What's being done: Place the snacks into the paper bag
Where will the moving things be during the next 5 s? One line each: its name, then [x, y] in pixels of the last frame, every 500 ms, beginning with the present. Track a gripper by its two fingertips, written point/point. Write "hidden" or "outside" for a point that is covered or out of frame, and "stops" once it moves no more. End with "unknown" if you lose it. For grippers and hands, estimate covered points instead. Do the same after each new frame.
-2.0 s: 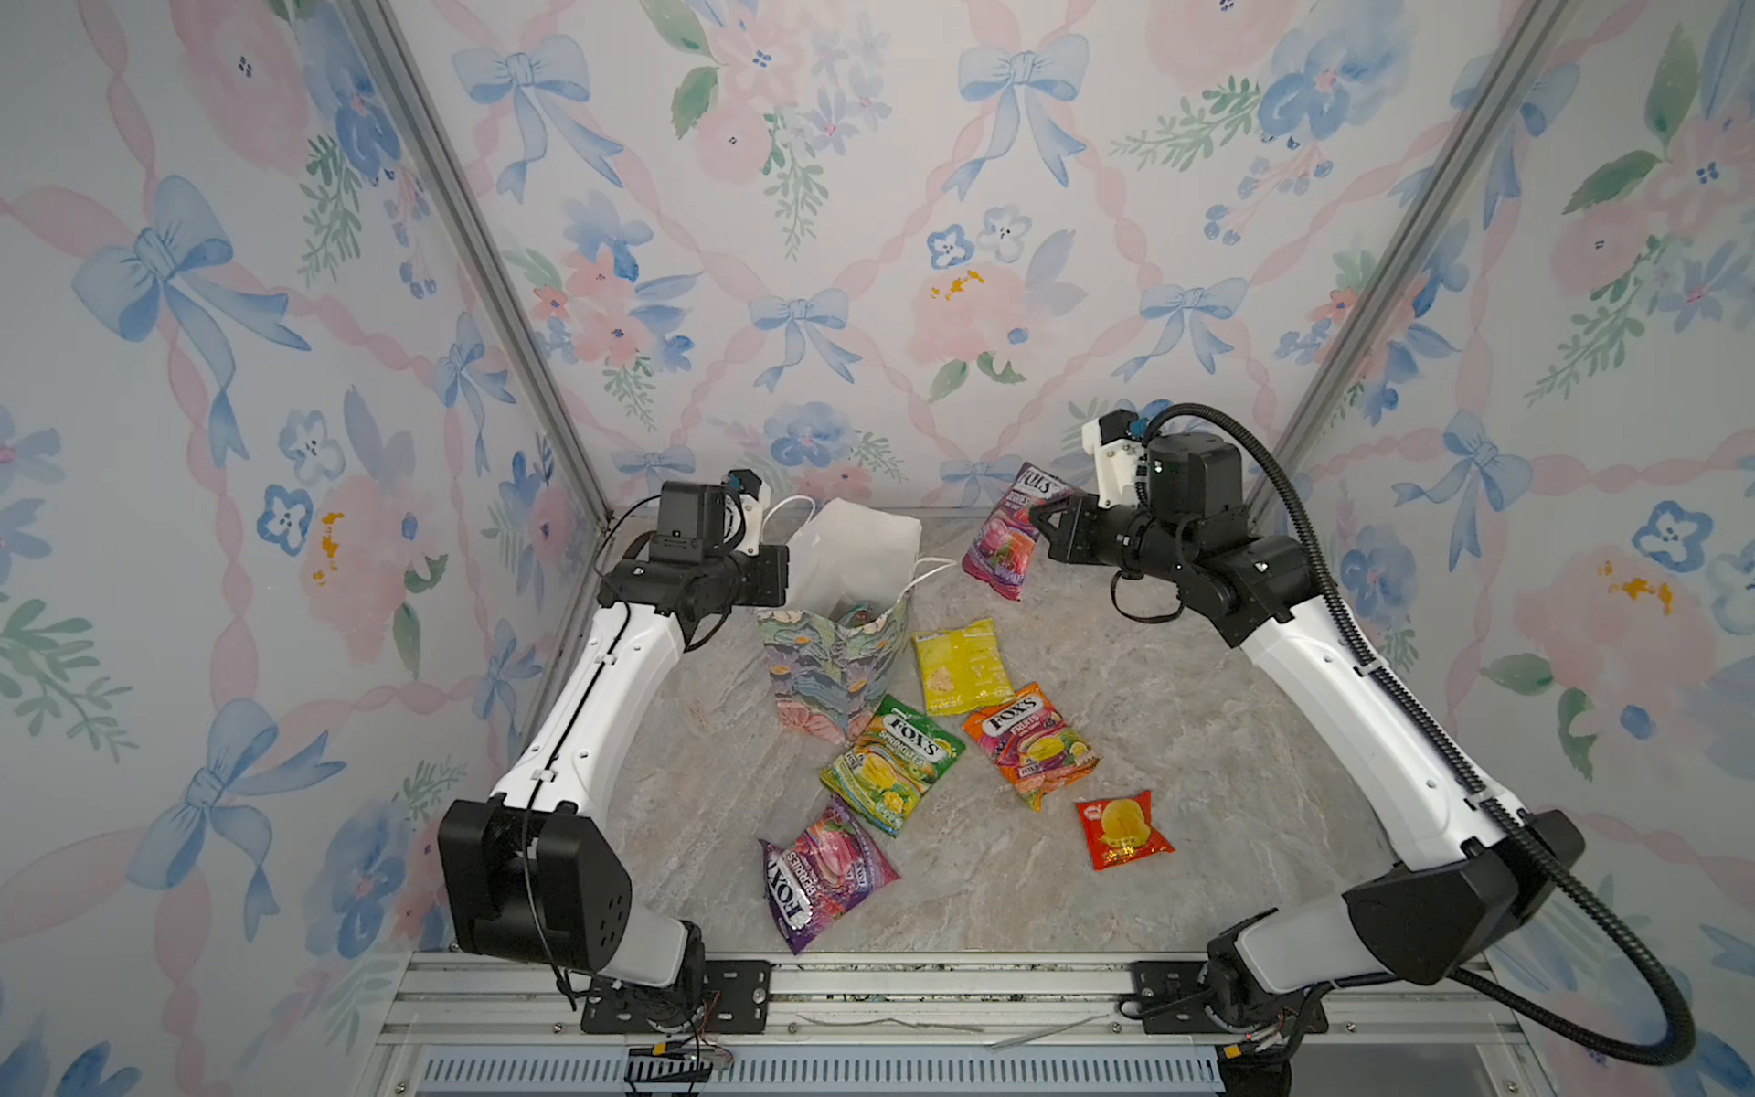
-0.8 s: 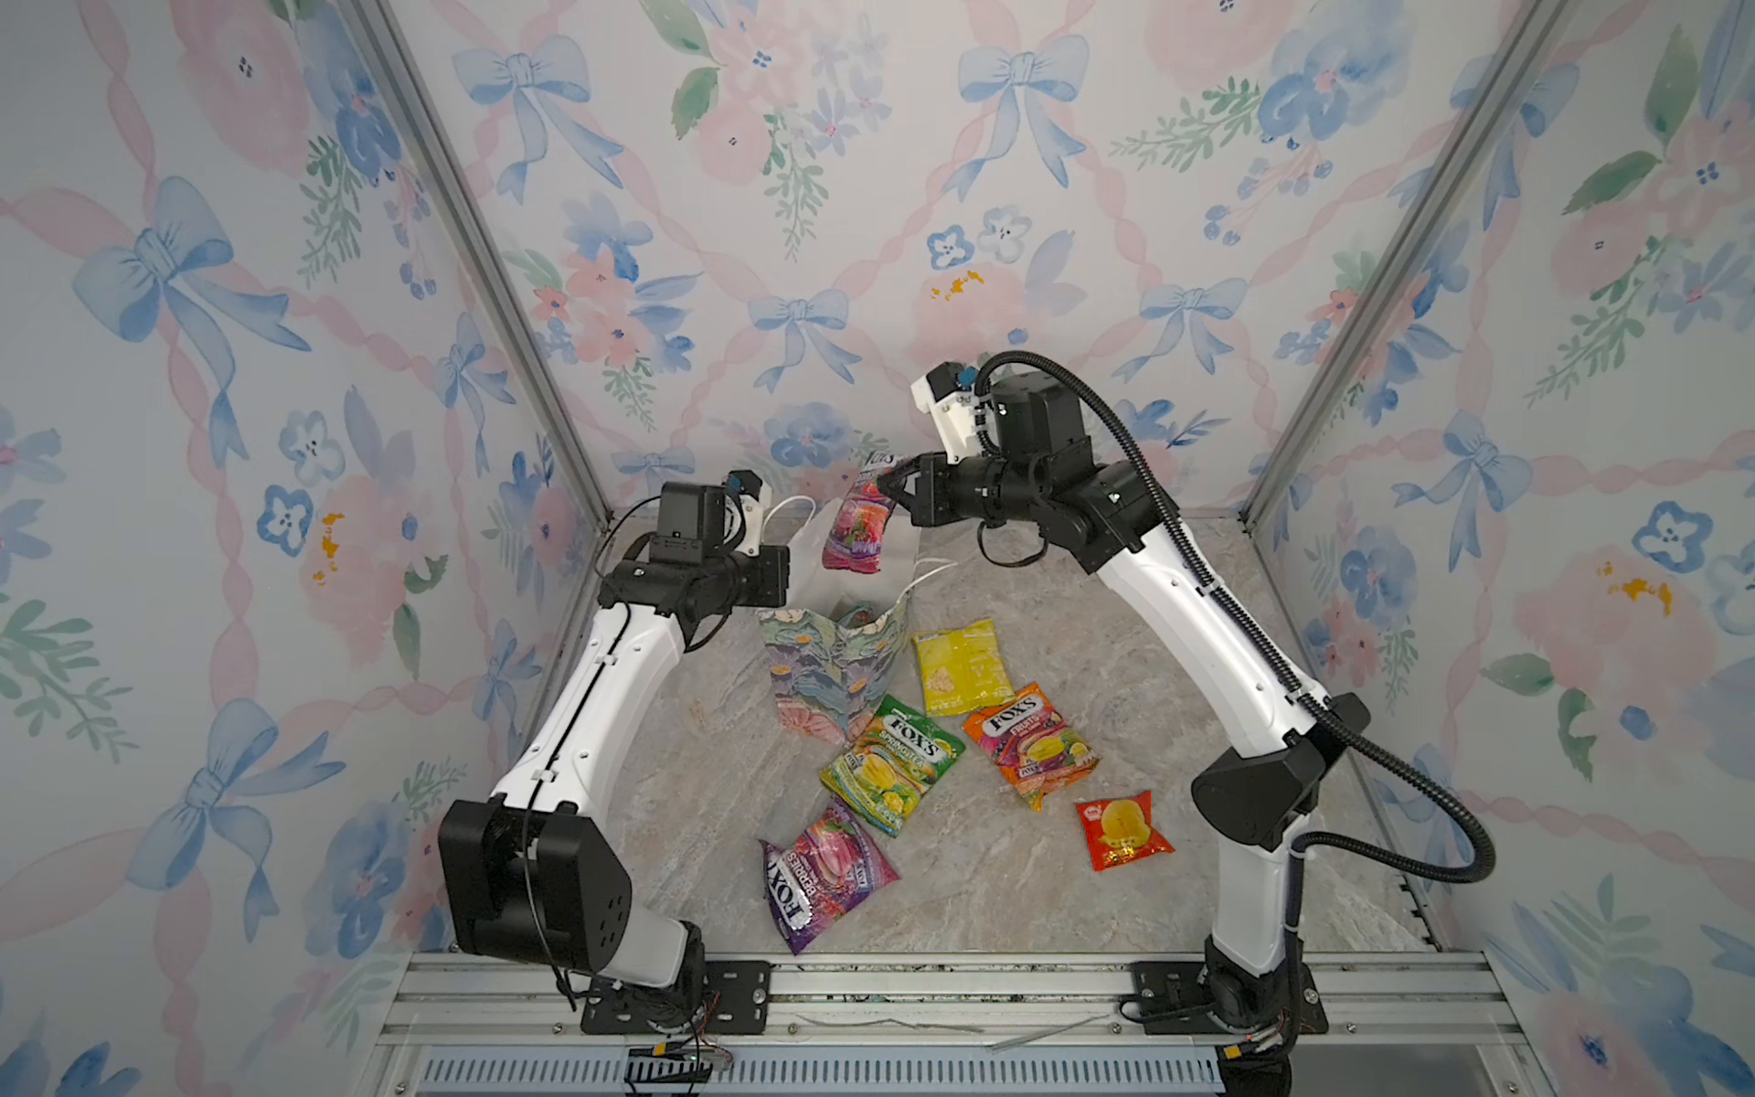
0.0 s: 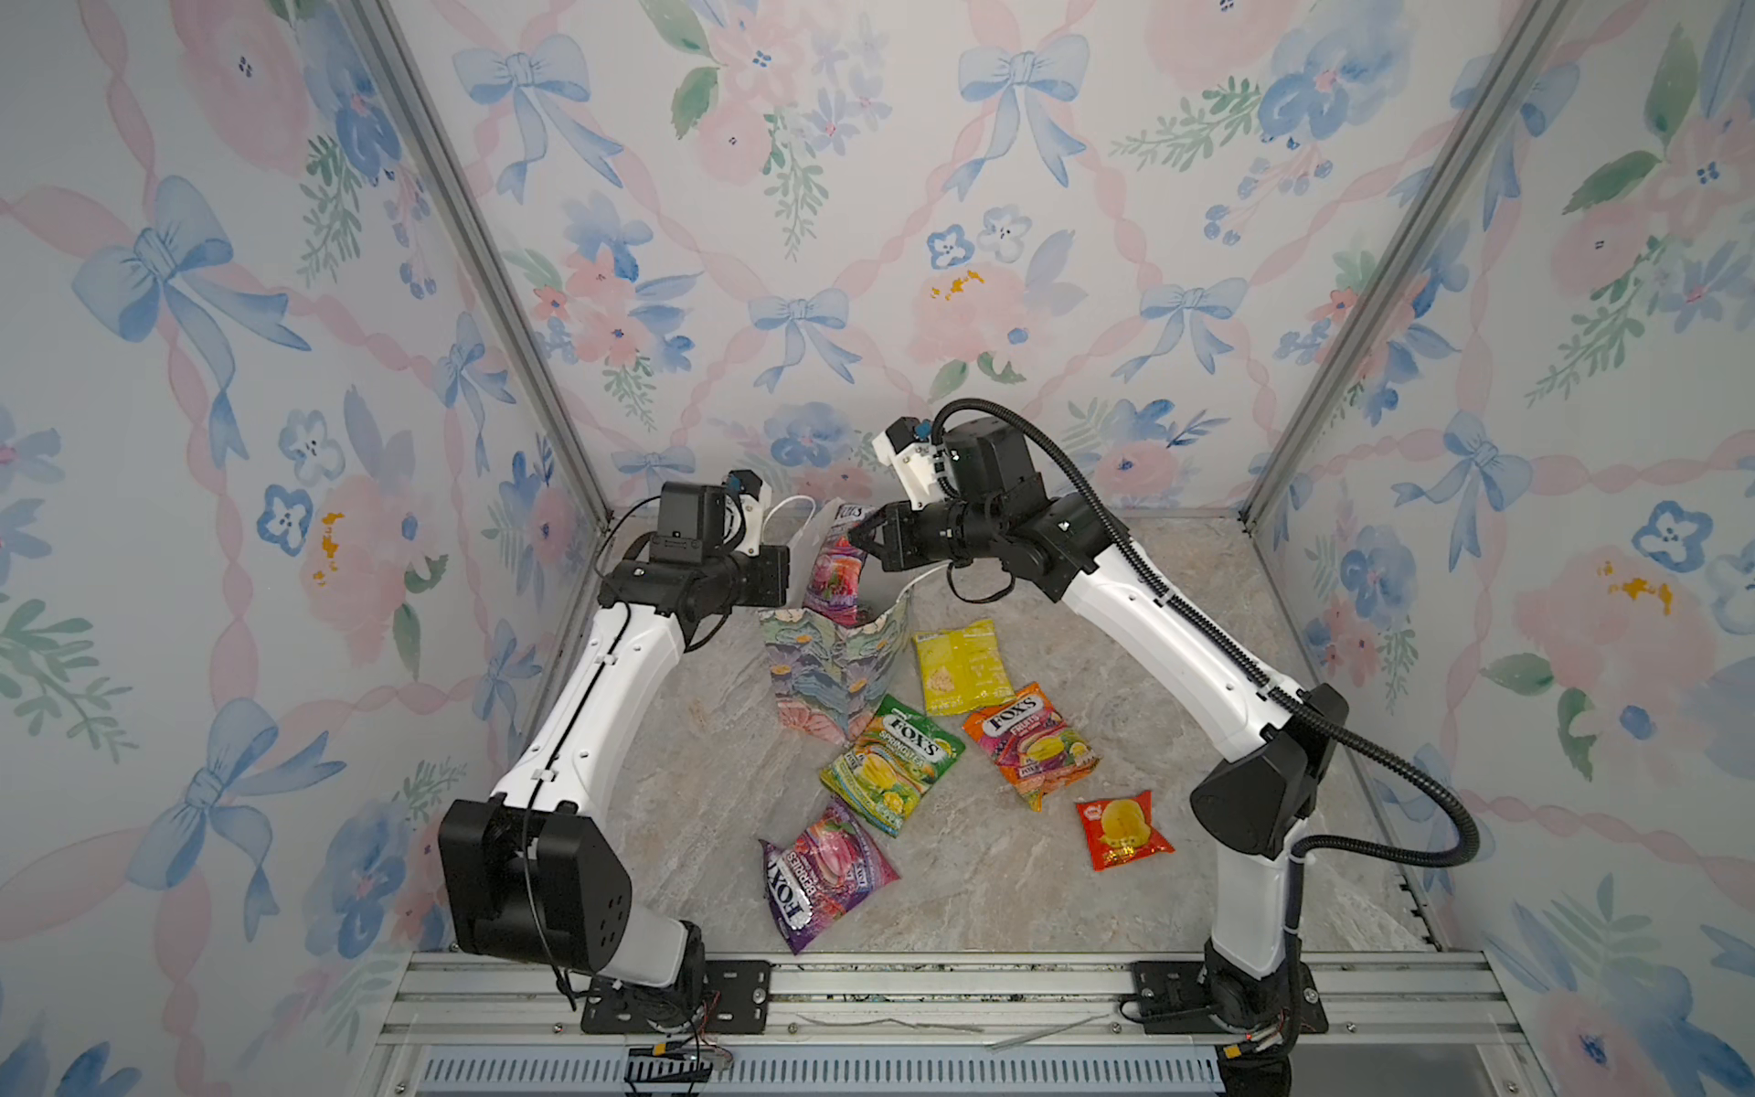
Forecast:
pink Fox's candy packet: [839, 570] [831, 576] [833, 622] stops
right gripper: [847, 529]/[847, 538] [836, 538]/[839, 548] [880, 507]/[914, 556] [923, 605]/[958, 652] [921, 740]/[947, 774] [910, 766]/[930, 793] [907, 774]/[927, 795] [903, 760]/[927, 786] [899, 757]/[921, 779] [908, 760]/[916, 771] [916, 751]/[921, 762]

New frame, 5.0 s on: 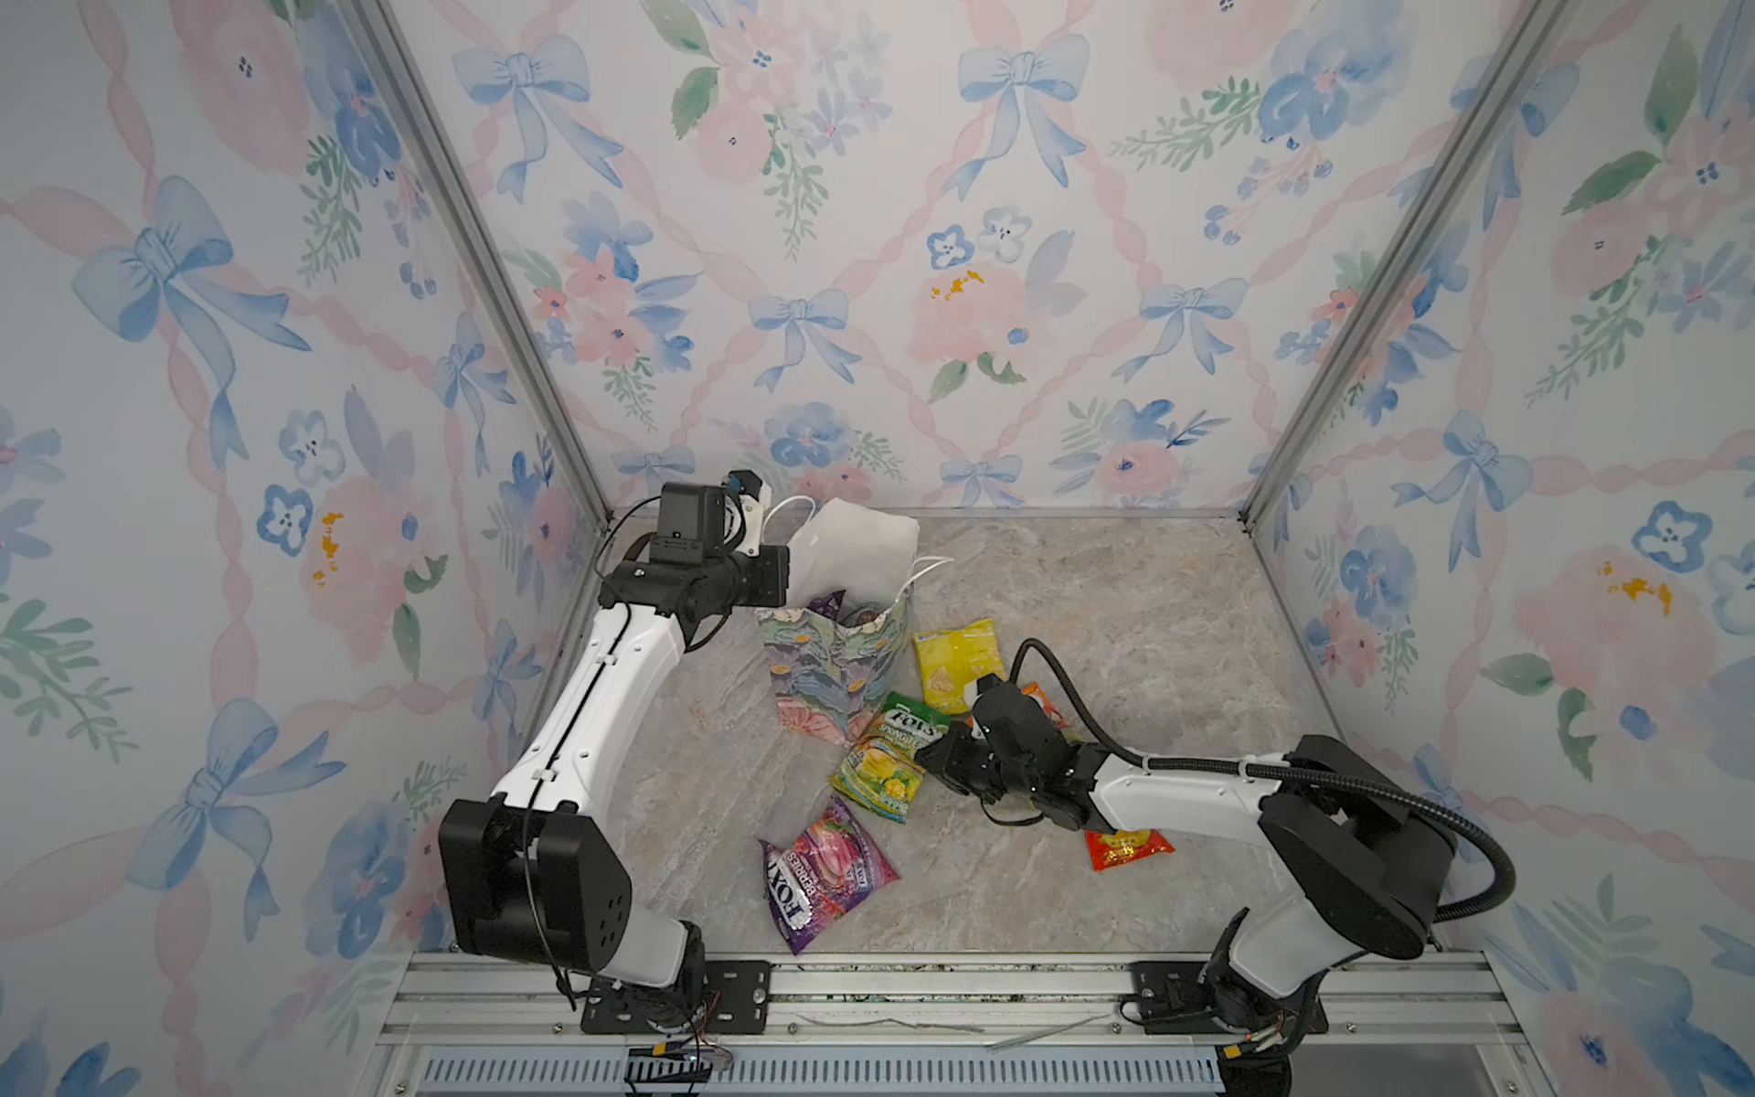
green Fox's candy packet: [894, 754] [940, 711] [994, 625] [1010, 519] [996, 479] [949, 455] [878, 504] [859, 542] [865, 594] [868, 624] [869, 628]
right gripper: [916, 751]/[921, 762] [955, 708]/[958, 717] [1005, 626]/[1007, 634] [1020, 527]/[1023, 535] [1003, 488]/[1005, 496] [960, 464]/[962, 472] [889, 506]/[892, 514] [867, 536]/[873, 550] [853, 545]/[876, 582] [868, 518]/[904, 569] [899, 521]/[936, 575]

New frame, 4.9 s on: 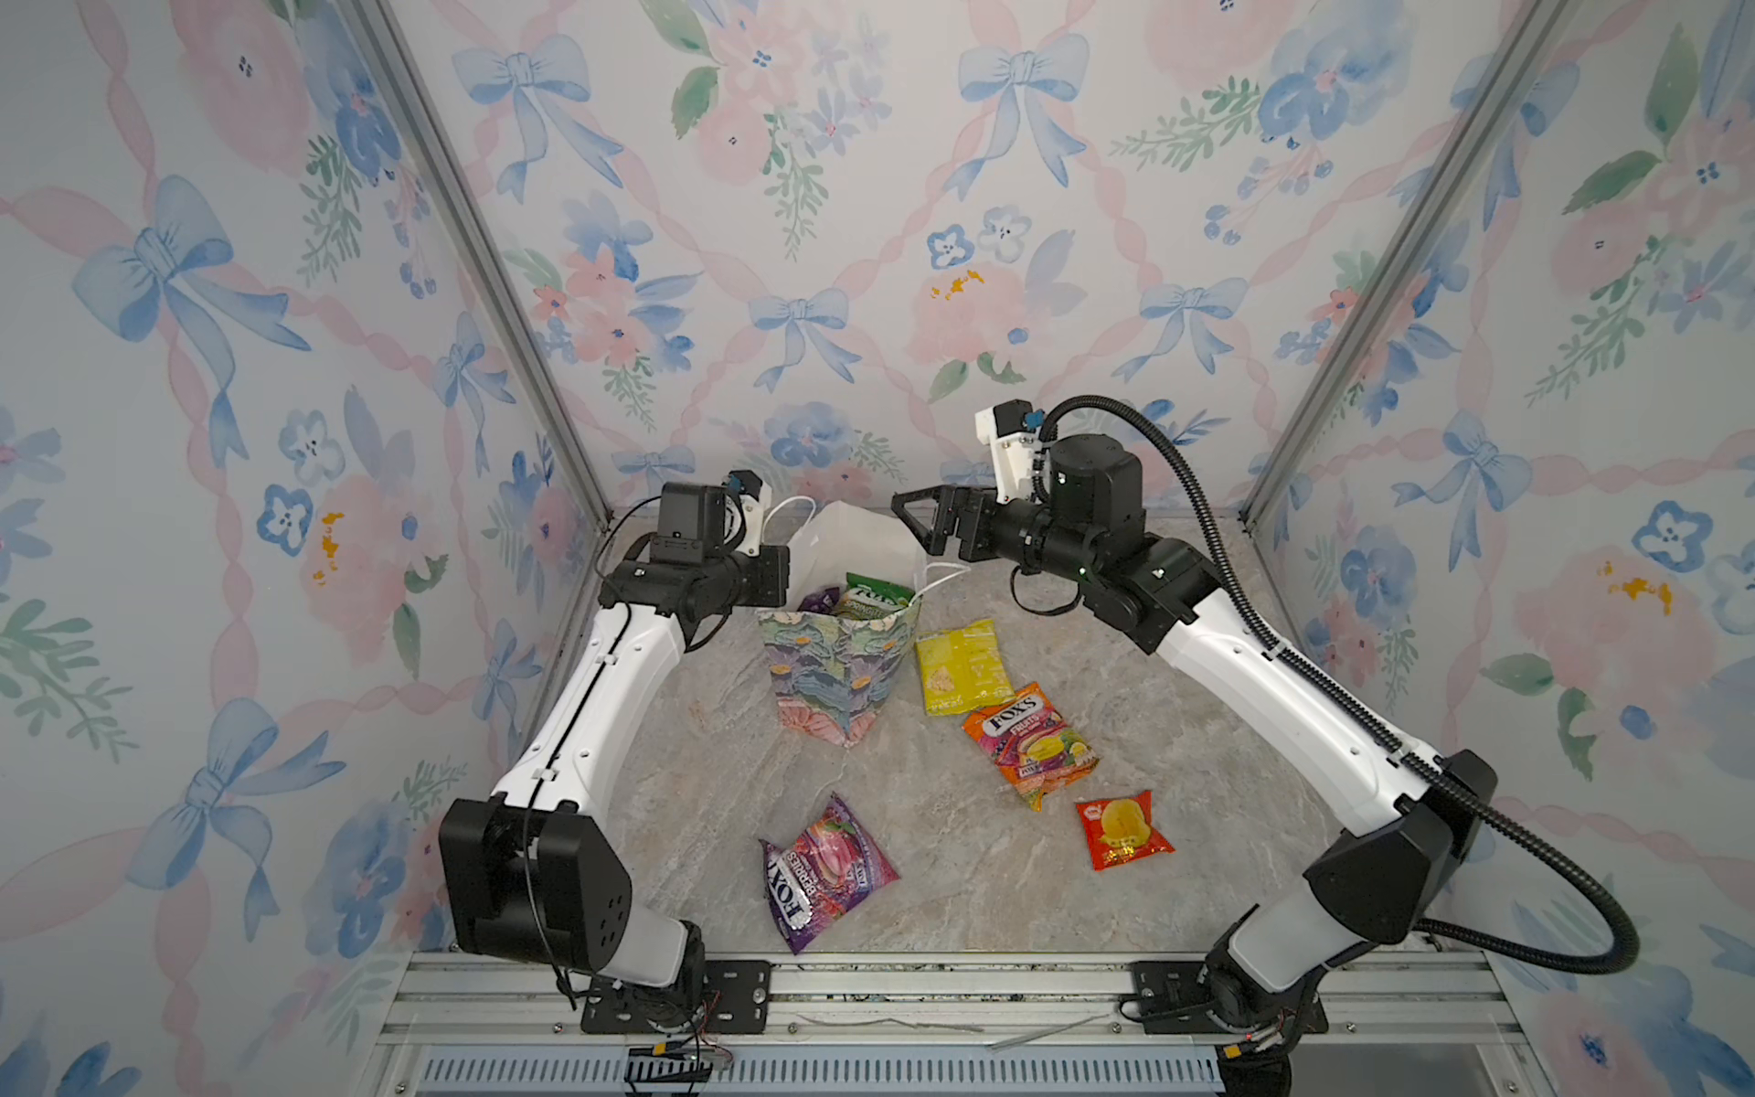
purple Fox's candy packet: [825, 872] [825, 872] [825, 872] [825, 872] [825, 872] [825, 872] [860, 841] [885, 823] stops
right gripper: [891, 499]/[930, 554] [928, 609]/[964, 661] [908, 746]/[938, 785] [872, 832]/[893, 862] [872, 843]/[890, 866] [872, 853]/[886, 869] [905, 823]/[919, 839] [917, 775]/[936, 802] [925, 795]/[948, 823] [914, 794]/[943, 820] [904, 787]/[928, 809]

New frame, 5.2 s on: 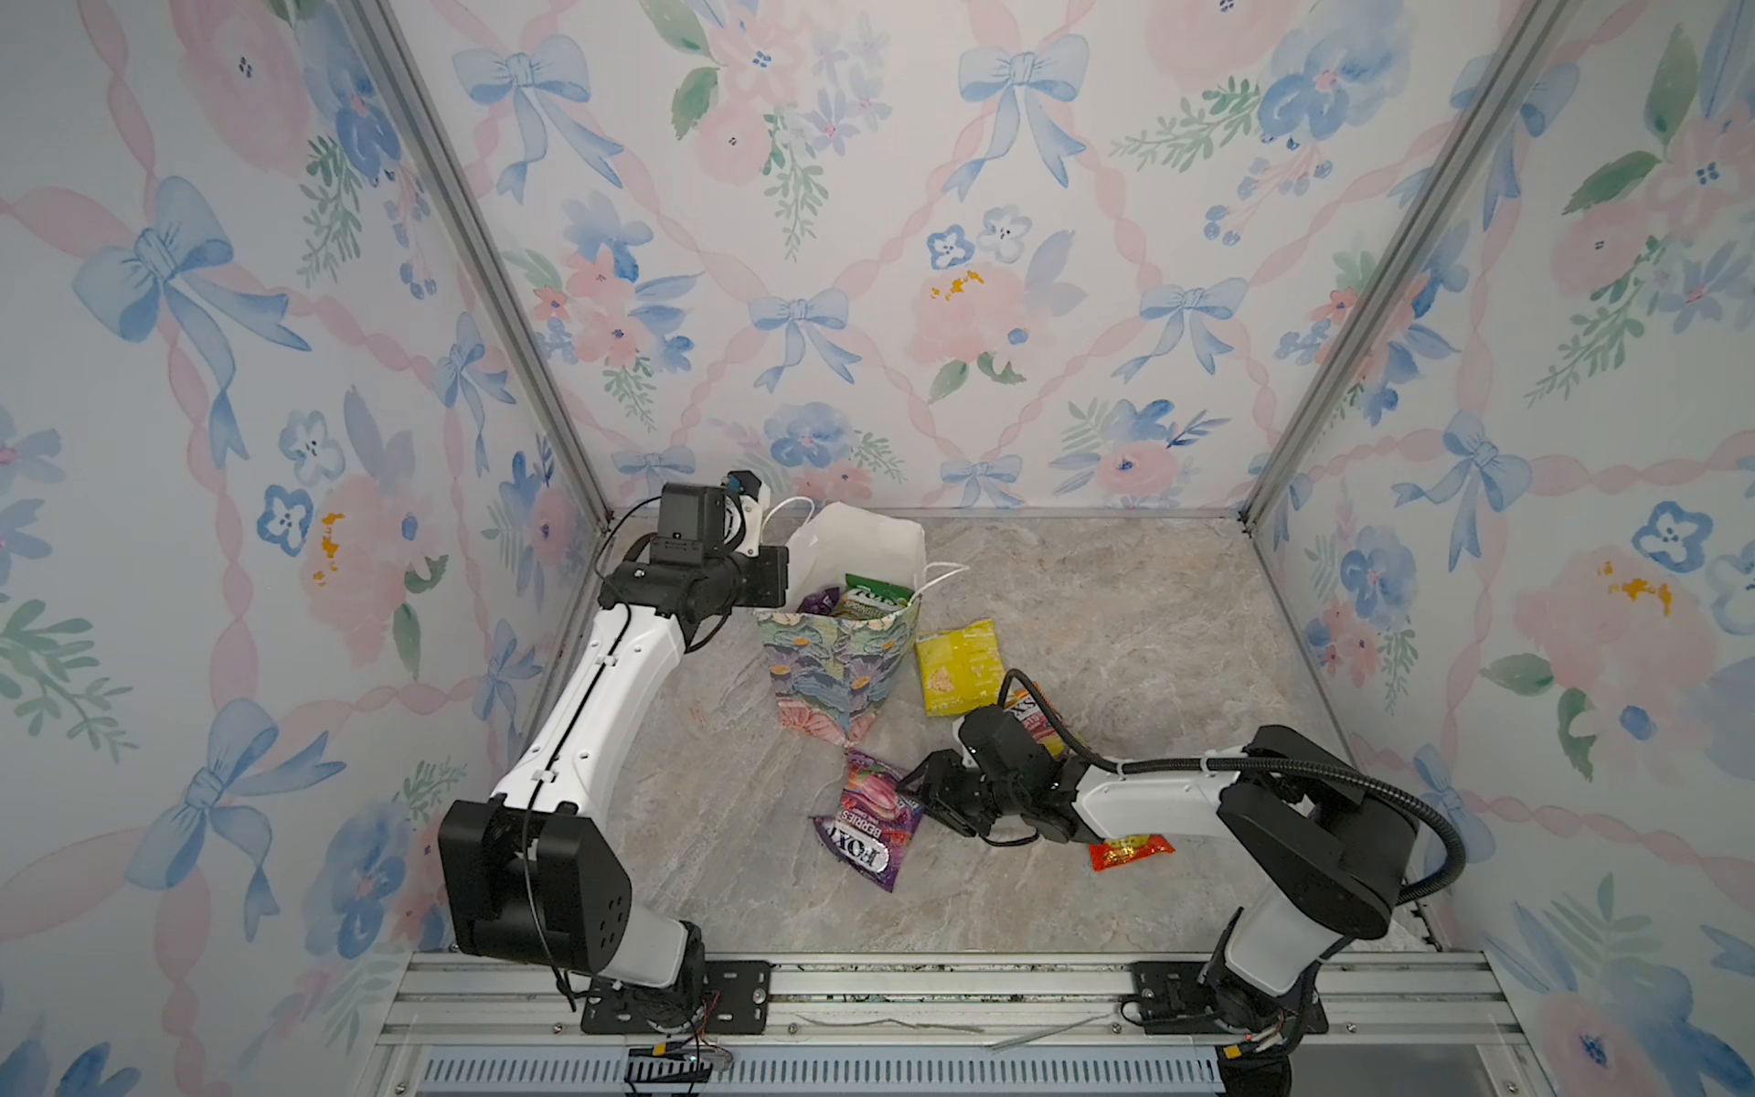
purple Fox's candy packet: [872, 817] [877, 812] [894, 793] [894, 793] [890, 791] [908, 770] [960, 728] [1015, 652] [1027, 558] [993, 485] [905, 465]
right gripper: [899, 784]/[921, 804] [916, 779]/[927, 790] [921, 743]/[932, 754] [910, 760]/[927, 779] [904, 775]/[915, 789] [925, 750]/[931, 761] [971, 713]/[976, 722] [1021, 643]/[1025, 651] [1034, 551]/[1037, 560] [1002, 480]/[1005, 488] [918, 459]/[921, 467]

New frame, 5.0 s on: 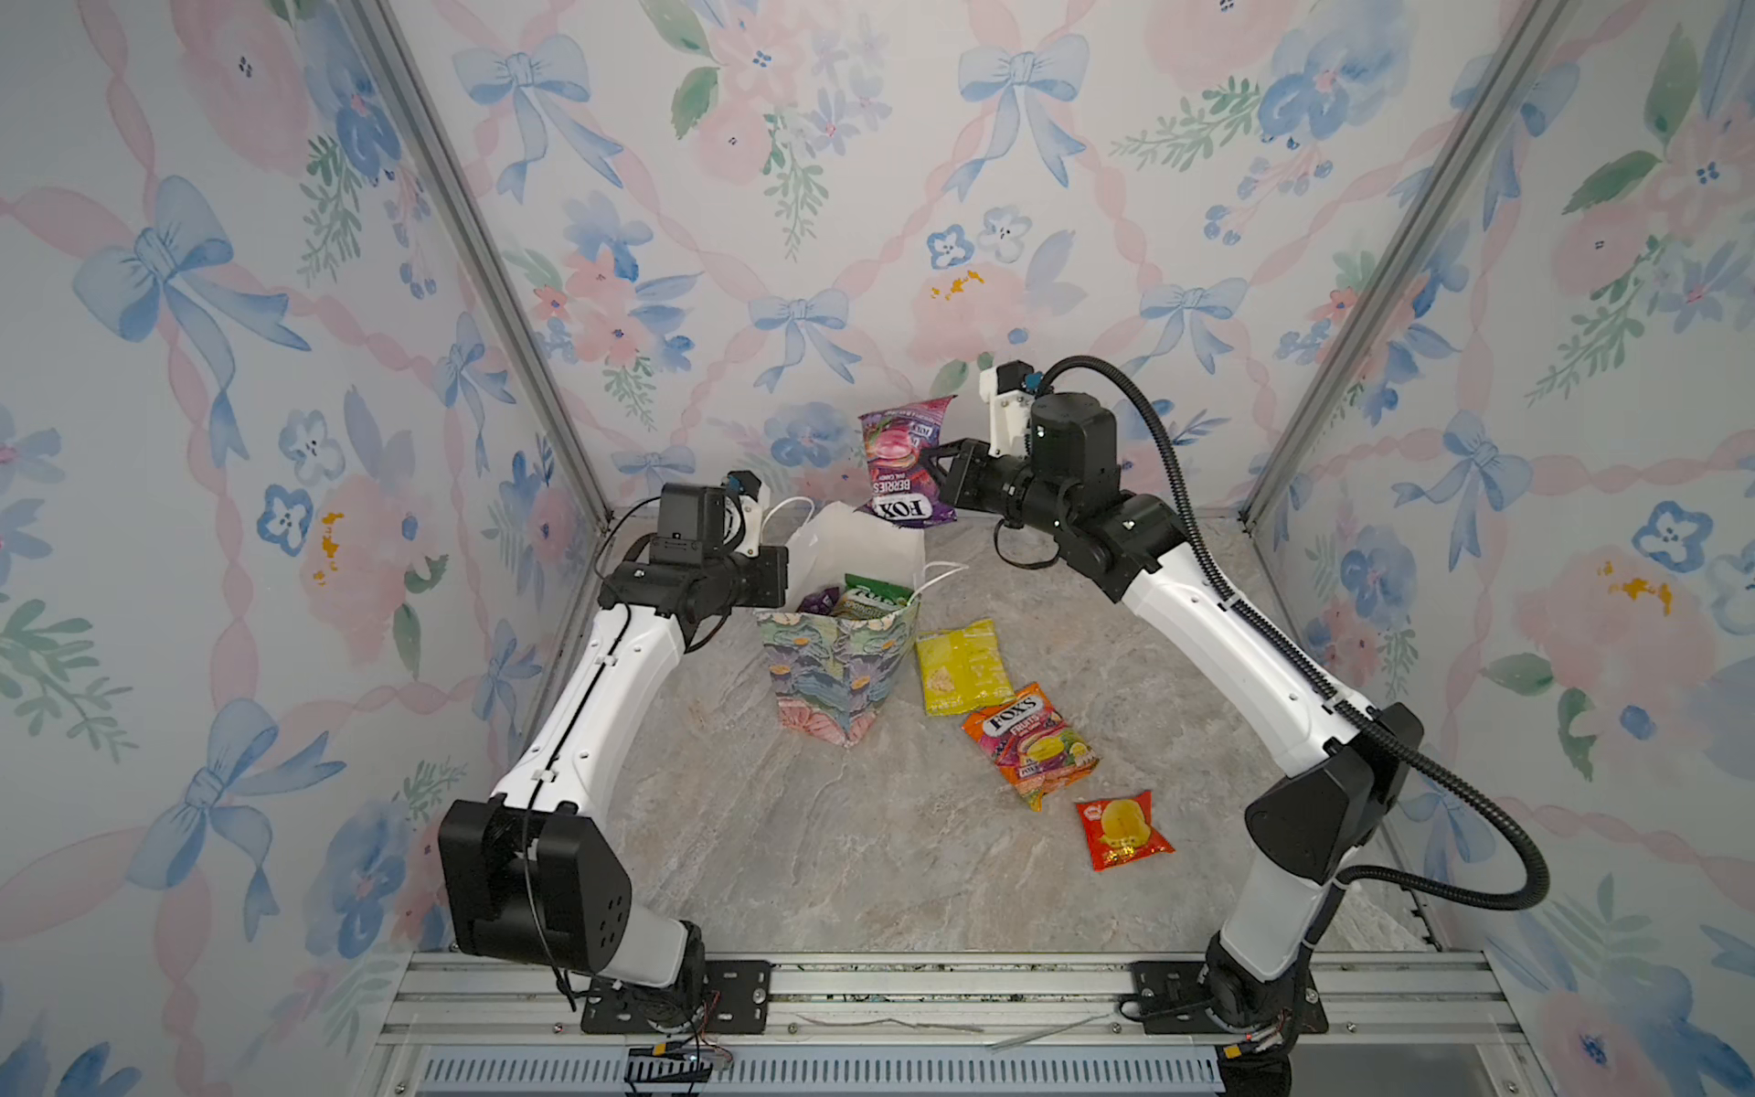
purple Fox's candy packet: [908, 461] [869, 519] [858, 560] [860, 575] [856, 597] stops
right gripper: [921, 455]/[924, 463] [881, 508]/[884, 516] [872, 546]/[875, 555] [874, 562]/[877, 570] [858, 559]/[879, 591] [854, 525]/[889, 577] [920, 502]/[954, 554] [1001, 569]/[1026, 616] [1031, 673]/[1037, 708] [1024, 709]/[1028, 742] [1021, 726]/[1026, 759]

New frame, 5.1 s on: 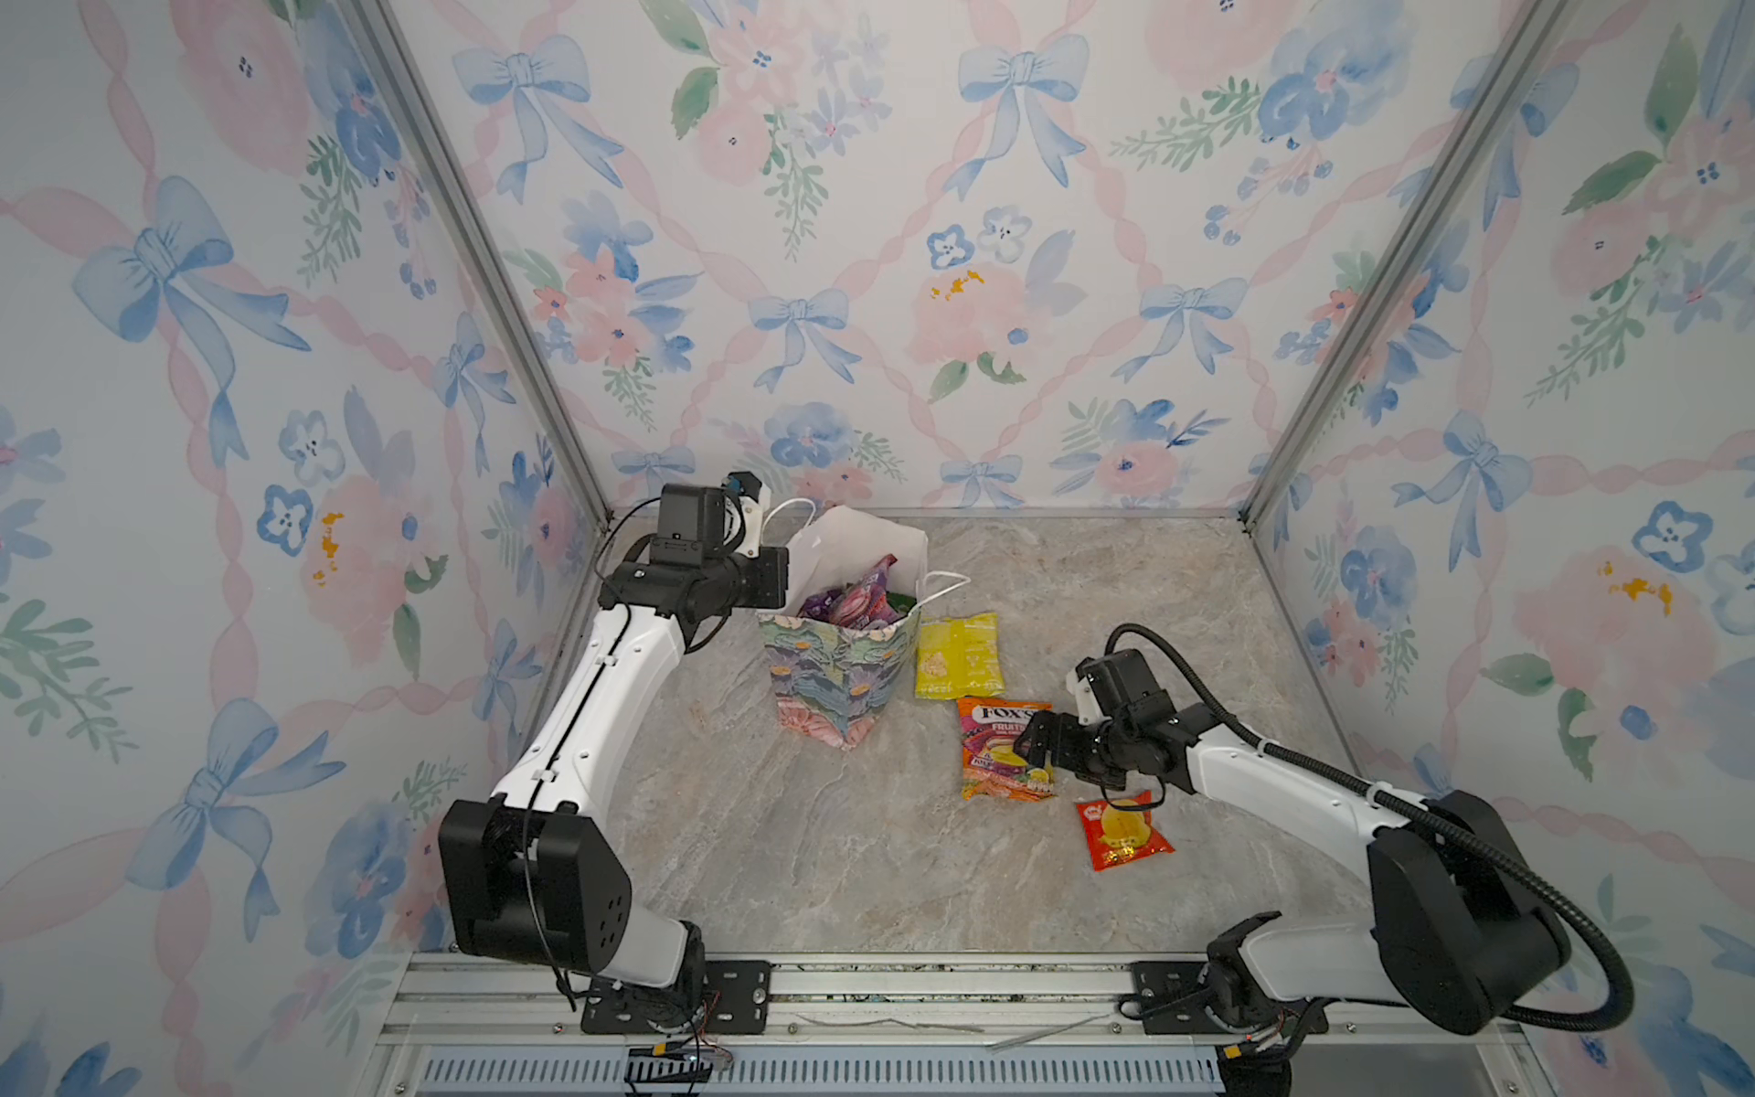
orange Fox's candy packet: [1004, 749] [1001, 749] [996, 744] [1014, 691] [1023, 597] [987, 492] [932, 474] [896, 521] [872, 558] [863, 574] [846, 604]
right gripper: [1020, 730]/[1026, 762] [1010, 742]/[1018, 760] [1014, 741]/[1019, 752] [1030, 690]/[1034, 699] [1035, 598]/[1038, 606] [999, 495]/[1002, 503] [946, 477]/[949, 485] [910, 523]/[913, 532] [885, 561]/[888, 569] [873, 575]/[877, 585] [852, 550]/[881, 593]

